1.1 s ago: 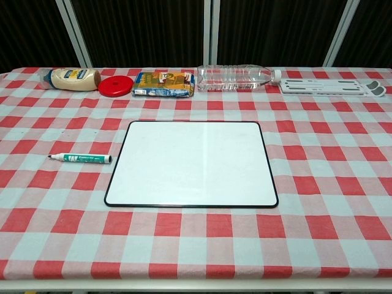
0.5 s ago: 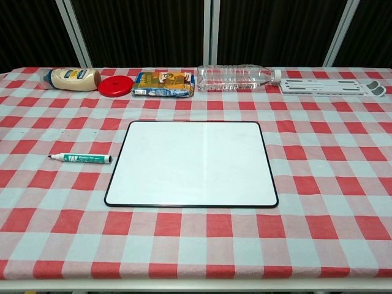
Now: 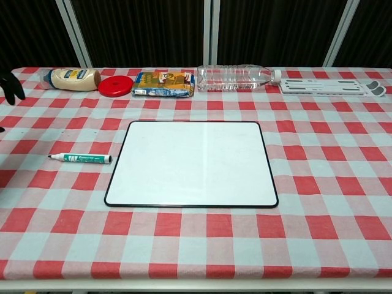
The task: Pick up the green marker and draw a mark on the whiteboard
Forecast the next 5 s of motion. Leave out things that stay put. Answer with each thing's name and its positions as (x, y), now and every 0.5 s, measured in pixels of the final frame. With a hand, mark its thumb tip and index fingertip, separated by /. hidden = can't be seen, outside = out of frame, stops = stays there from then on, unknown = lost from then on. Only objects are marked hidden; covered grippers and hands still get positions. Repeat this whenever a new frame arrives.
green and white marker: (81, 158) (81, 158) (81, 158) (81, 158) (81, 157) (93, 145) (135, 111) (169, 113) (174, 127) (168, 138) (175, 131)
five-fingered robot hand: (3, 130)/(23, 98) (62, 153)/(77, 133) (85, 160)/(94, 146) (85, 161)/(92, 151) (87, 161)/(93, 152) (102, 148)/(102, 138) (141, 109)/(135, 104) (174, 113)/(169, 107) (179, 126)/(174, 121) (175, 136)/(169, 132) (181, 130)/(175, 125)

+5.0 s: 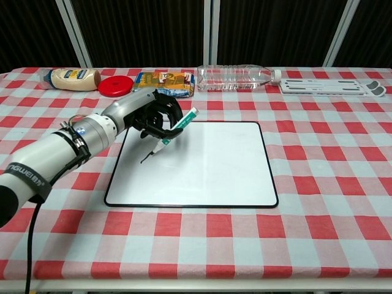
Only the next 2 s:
green and white marker: (175, 131) (177, 136) (190, 125) (147, 112) (91, 123)
five-fingered robot hand: (181, 130)/(175, 125) (184, 135)/(178, 130) (197, 125)/(190, 120) (153, 114)/(151, 106) (95, 123)/(106, 107)

